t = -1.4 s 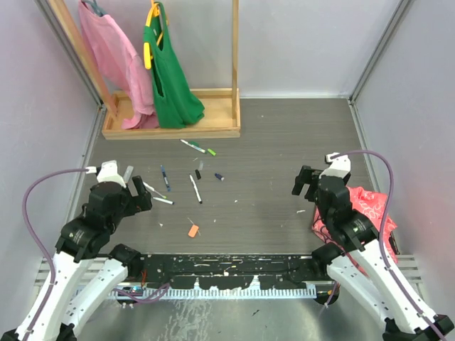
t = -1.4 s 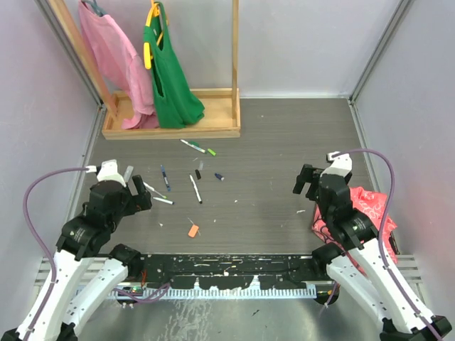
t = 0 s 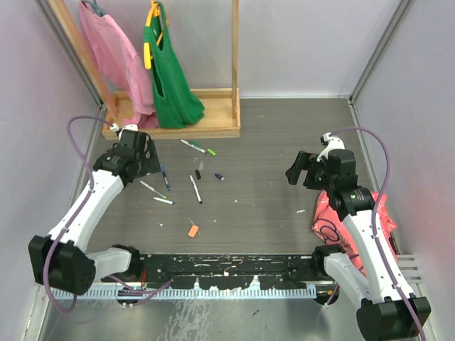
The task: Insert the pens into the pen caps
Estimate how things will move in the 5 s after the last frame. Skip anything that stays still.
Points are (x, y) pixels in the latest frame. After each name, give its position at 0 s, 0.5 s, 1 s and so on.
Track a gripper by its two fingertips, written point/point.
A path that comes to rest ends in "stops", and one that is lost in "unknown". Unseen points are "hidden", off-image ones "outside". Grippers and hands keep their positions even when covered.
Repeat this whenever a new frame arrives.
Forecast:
grey highlighter with orange tip: hidden hidden hidden (127, 177) (127, 176) (127, 175) (130, 166) (141, 168) (156, 178) (165, 180) (182, 178)
robot's left gripper: (126, 174)/(153, 167) (118, 175)/(143, 168) (114, 182)/(134, 173) (120, 186)/(135, 178) (120, 186)/(133, 179) (125, 180)/(130, 177) (128, 173)/(132, 170) (143, 170)/(147, 167) (155, 190)/(159, 188) (156, 188)/(161, 187) (176, 184)/(181, 183)
robot's right gripper: (288, 172)/(312, 175) (286, 173)/(309, 176) (279, 177)/(302, 178) (278, 176)/(300, 178) (277, 177)/(299, 178) (277, 177)/(298, 178) (278, 176)/(299, 178) (283, 174)/(305, 177) (284, 182)/(305, 185) (260, 177)/(280, 180) (227, 167)/(245, 170)

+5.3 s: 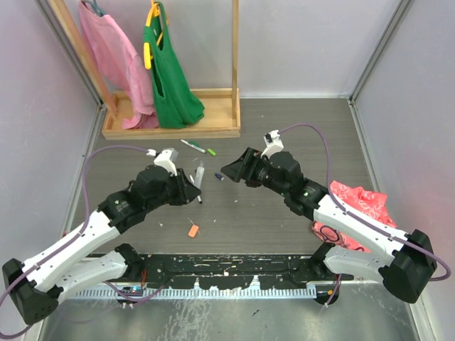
grey highlighter with orange tip: (198, 181) (210, 182) (217, 181) (219, 183) (223, 183) (228, 181) (233, 181) (227, 180) (222, 178) (219, 179) (217, 180)
robot's left gripper: (193, 191)/(198, 190) (210, 192)/(215, 191) (212, 189)/(217, 189) (212, 191)/(217, 191) (202, 191)/(212, 192) (196, 192)/(207, 193) (196, 186)/(209, 189) (199, 182)/(213, 188) (203, 184)/(218, 189) (208, 185)/(220, 189) (213, 188)/(218, 189)
robot's right gripper: (223, 169)/(236, 172) (218, 178)/(227, 180) (214, 182)/(220, 183) (213, 184)/(216, 184) (222, 183)/(225, 181) (225, 182)/(228, 178) (230, 182)/(231, 176) (229, 183)/(228, 179) (220, 179)/(218, 176) (216, 182)/(214, 179) (216, 183)/(213, 180)

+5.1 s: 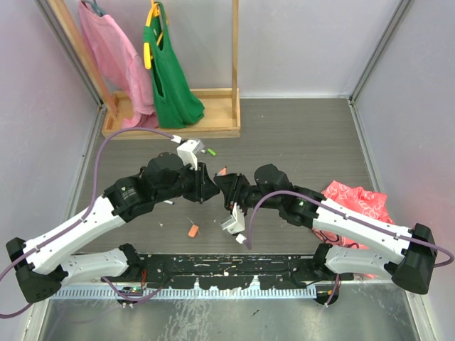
grey highlighter with orange tip: (217, 180) (206, 176) (195, 172) (192, 172) (193, 173) (197, 174) (199, 174) (200, 175) (200, 179) stops
robot's left gripper: (213, 188)/(218, 189) (209, 188)/(214, 190) (190, 178)/(196, 181) (186, 178)/(192, 181) (191, 178)/(196, 181) (195, 179)/(200, 182) (196, 180)/(201, 183) (196, 181)/(207, 187) (195, 180)/(205, 184) (196, 178)/(205, 182) (200, 177)/(205, 179)
robot's right gripper: (216, 183)/(213, 180) (222, 188)/(216, 177) (226, 197)/(230, 179) (214, 176)/(227, 169) (207, 163)/(218, 165) (200, 164)/(208, 166) (199, 166)/(202, 167) (199, 167)/(202, 167) (199, 173)/(202, 172) stops

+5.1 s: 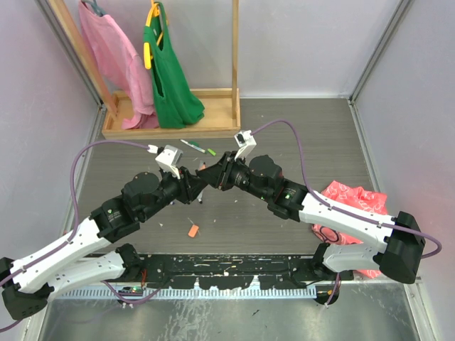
grey highlighter with orange tip: (200, 179) (195, 182) (177, 189) (158, 196) (135, 197) (124, 199) stops
robot's left gripper: (200, 177)/(205, 179) (197, 182)/(202, 184) (178, 188)/(183, 190) (158, 194)/(164, 197) (134, 195)/(141, 196) (123, 198)/(129, 198) stops
robot's right gripper: (199, 173)/(202, 172) (201, 173)/(209, 171) (222, 186)/(235, 186) (209, 206)/(224, 205) (189, 228)/(202, 218) (198, 238)/(199, 219) (204, 243)/(194, 225) (200, 237)/(187, 223) (198, 238)/(186, 227) stops

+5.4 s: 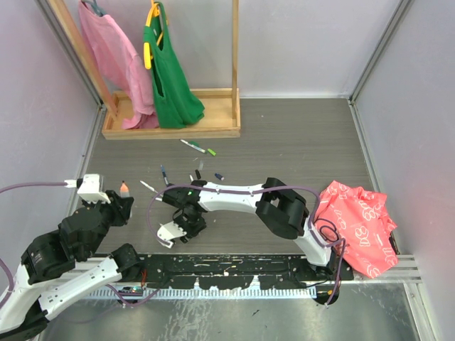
grey highlighter with orange tip: (127, 199) (126, 199) (155, 195) (190, 194) (207, 193) (209, 194) (207, 195) (207, 196) (213, 194) (219, 191) (222, 189)
orange highlighter cap: hidden hidden (213, 217) (226, 203) (235, 197) (238, 187) (235, 159) (232, 146) (233, 151) (235, 155) (229, 161)
robot's left gripper: (125, 197)/(132, 197) (125, 197)/(132, 197) (156, 192)/(162, 194) (198, 192)/(203, 195) (210, 192)/(214, 194) (210, 190)/(214, 193) (212, 193)/(214, 197) (210, 192)/(212, 198) (219, 192)/(220, 198) (224, 186)/(225, 193) (225, 184)/(226, 192)
robot's right gripper: (194, 235)/(189, 231) (196, 231)/(192, 225) (212, 220)/(215, 213) (223, 198)/(229, 195) (230, 199)/(235, 196) (236, 188)/(240, 182) (232, 149)/(236, 142) (229, 148)/(230, 140) (233, 152)/(231, 143) (235, 157)/(232, 148) (229, 162)/(226, 153)

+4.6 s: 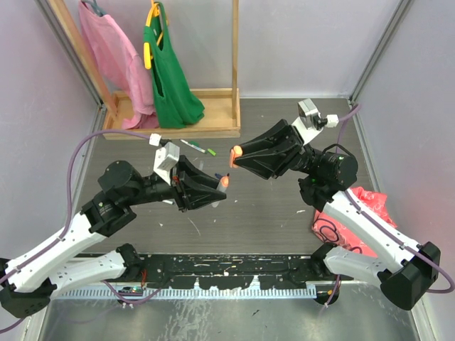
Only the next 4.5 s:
grey highlighter with orange tip: (221, 190) (222, 189) (222, 188) (221, 187) (219, 186) (218, 186) (216, 184) (207, 182) (204, 172) (208, 170)
orange highlighter cap: (235, 156) (227, 163) (226, 163) (224, 165) (223, 166) (222, 168) (219, 168) (210, 166) (208, 157) (214, 157)
robot's left gripper: (225, 186)/(226, 193) (226, 184)/(227, 191) (226, 183)/(226, 190) (224, 182)/(224, 189) (224, 181)/(224, 188) (222, 180)/(223, 187) (220, 178)/(221, 186) (212, 176)/(213, 184) (205, 168)/(209, 173) (208, 168)/(212, 173)
robot's right gripper: (235, 157)/(233, 148) (227, 164)/(223, 155) (225, 164)/(222, 155) (224, 164)/(221, 156) (222, 168)/(219, 160) (221, 170)/(218, 162) (219, 175)/(215, 160) (226, 174)/(224, 152) (229, 130)/(240, 123) (220, 133)/(231, 131)

